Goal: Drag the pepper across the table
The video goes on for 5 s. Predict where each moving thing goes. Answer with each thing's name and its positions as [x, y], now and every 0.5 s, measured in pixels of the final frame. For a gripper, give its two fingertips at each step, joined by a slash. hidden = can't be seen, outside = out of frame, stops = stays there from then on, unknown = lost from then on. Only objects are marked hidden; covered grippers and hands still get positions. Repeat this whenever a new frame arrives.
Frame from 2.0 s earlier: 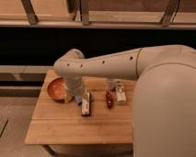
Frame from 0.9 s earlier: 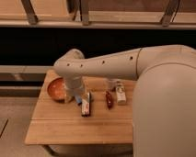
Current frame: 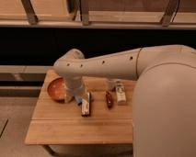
robot's right gripper: [68, 103]/[87, 101] [60, 90]/[79, 86] [74, 74]/[92, 74] [81, 78]/[99, 79] [96, 89]/[113, 93] [98, 84]/[112, 90] [99, 84]/[113, 90] [100, 91]/[114, 99] [101, 95]/[114, 104] [101, 95]/[113, 104] [104, 97]/[111, 102]

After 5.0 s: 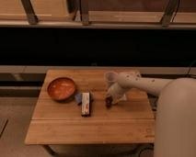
dark red pepper: [109, 100] [109, 100] [107, 102] [105, 106] [107, 112] [109, 113] [112, 102] [117, 110] [121, 121] [121, 124] [122, 124]
robot's right gripper: [104, 97]/[111, 102] [108, 99]/[108, 100] [107, 100]/[107, 101] [104, 104]/[105, 105] [106, 110]/[107, 111] [107, 115]/[108, 115] [113, 96]/[114, 97] [116, 106]/[118, 107] [120, 119]/[121, 120] [121, 122]/[123, 123] [121, 122]/[125, 124]

